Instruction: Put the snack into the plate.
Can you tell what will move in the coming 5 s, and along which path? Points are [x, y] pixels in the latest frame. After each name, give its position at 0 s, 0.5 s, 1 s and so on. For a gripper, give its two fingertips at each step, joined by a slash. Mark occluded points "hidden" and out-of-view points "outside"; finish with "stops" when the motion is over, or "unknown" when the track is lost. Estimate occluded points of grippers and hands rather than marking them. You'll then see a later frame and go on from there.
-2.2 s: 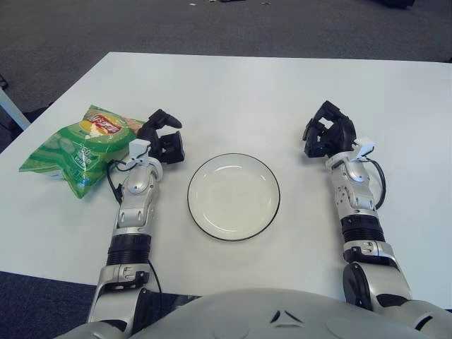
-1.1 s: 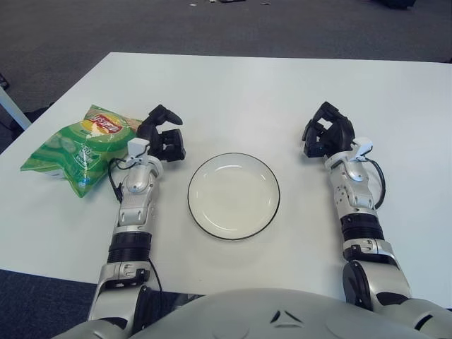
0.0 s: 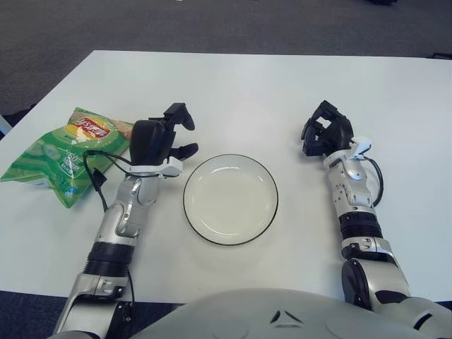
left gripper: [197, 146]/[193, 129] [187, 140]/[181, 123] [175, 135]/[169, 117] [157, 136]/[142, 111] [139, 136]/[116, 105] [121, 137]/[89, 99] [114, 137]/[78, 97] [112, 142]/[76, 103] [113, 144]/[77, 113] [114, 142]/[82, 121] [112, 138]/[81, 119]

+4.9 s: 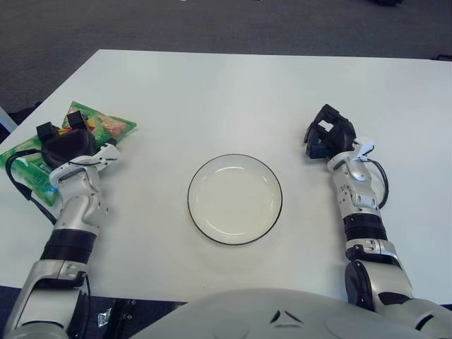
green chip bag: [64, 148] [63, 146] [66, 143] [78, 140] [107, 132] [136, 127] [159, 120] [171, 110] [172, 100] [183, 96] [193, 93]
left gripper: [113, 140]/[81, 119] [109, 132]/[82, 119] [107, 133]/[93, 116] [114, 134]/[110, 115] [131, 129]/[134, 113] [153, 123]/[158, 108] [169, 116]/[173, 102] [173, 109]/[177, 95] [170, 102]/[174, 88] [172, 108]/[177, 85] [173, 115]/[180, 83]

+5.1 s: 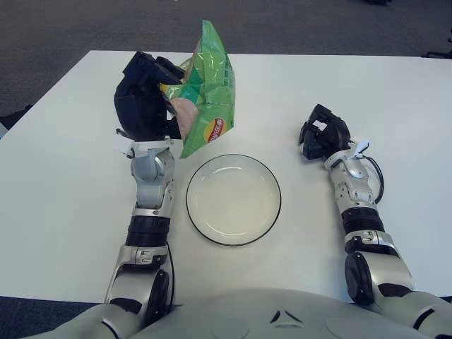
green chip bag: [195, 92] [205, 90] [216, 97] [223, 114] [201, 118] [186, 124] [210, 137] [219, 136] [219, 134] stops
left gripper: [174, 117]/[181, 83] [180, 116]/[188, 81] [192, 121]/[200, 87] [212, 133]/[217, 104] [224, 130]/[224, 109] [220, 140]/[223, 121] [219, 166]/[234, 154] [213, 174]/[233, 165] [209, 168]/[227, 158] [206, 159]/[222, 147] [203, 150]/[217, 137]
right gripper: [309, 131]/[299, 143] [309, 131]/[299, 143] [308, 131]/[299, 142] [308, 130]/[299, 142] [307, 129]/[299, 140] [307, 130]/[299, 140] [307, 130]/[299, 141] [308, 131]/[299, 141] [307, 130]/[302, 137] [306, 129]/[304, 131] [305, 128]/[307, 125]

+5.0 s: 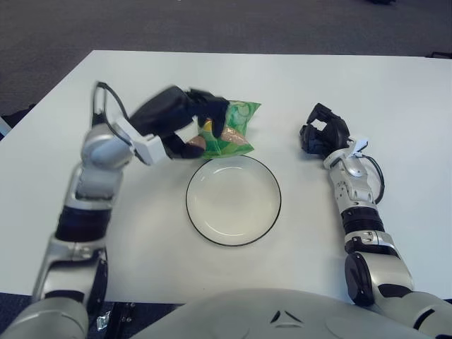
green chip bag: [220, 131] [220, 131] [220, 131] [220, 131] [220, 131] [220, 131] [220, 131] [217, 128] [214, 125] [210, 119] [203, 109]
left gripper: [203, 150]/[217, 137] [197, 140]/[221, 113] [190, 129]/[225, 89] [193, 124]/[240, 81] [195, 125]/[254, 98] [195, 129]/[258, 114] [195, 135]/[258, 129] [194, 139]/[254, 134] [192, 144]/[250, 139] [194, 144]/[242, 139] [196, 137]/[234, 129]

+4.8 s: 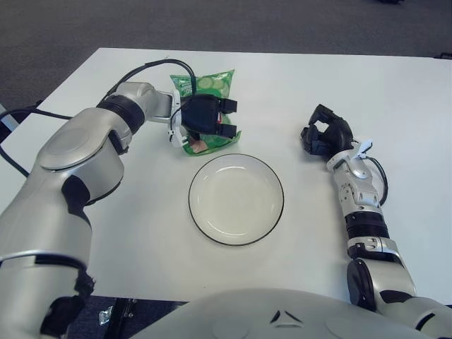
green chip bag: [206, 113] [199, 104] [201, 86] [209, 73] [223, 90] [238, 102] [251, 124] [248, 148] [235, 173] [236, 180] [242, 182]
white plate with dark rim: [234, 198] [234, 198] [234, 198] [234, 198] [234, 198] [234, 198] [234, 198] [234, 198] [233, 198] [232, 192] [231, 185]
left gripper: [197, 140]/[234, 134] [195, 132]/[234, 121] [198, 115]/[232, 88] [201, 96]/[234, 57] [210, 115]/[240, 62] [212, 120]/[255, 65] [214, 135]/[267, 79] [211, 151]/[269, 101] [201, 170]/[263, 135] [199, 184]/[265, 149] [200, 196]/[270, 157]

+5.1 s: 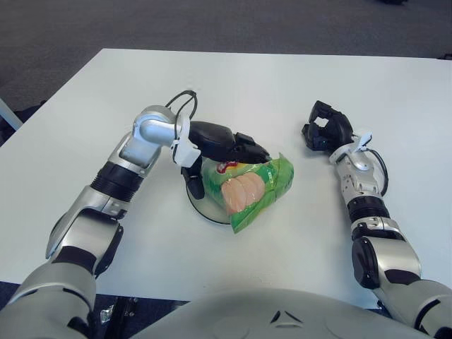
left gripper: [200, 198]/[270, 159] [203, 191]/[276, 155] [214, 182]/[291, 139] [219, 178]/[294, 135] [223, 174]/[297, 130] [203, 158]/[274, 109] [183, 142]/[252, 89] [163, 126]/[230, 69] [162, 116]/[204, 77] [162, 105]/[178, 85] [164, 107]/[174, 93]

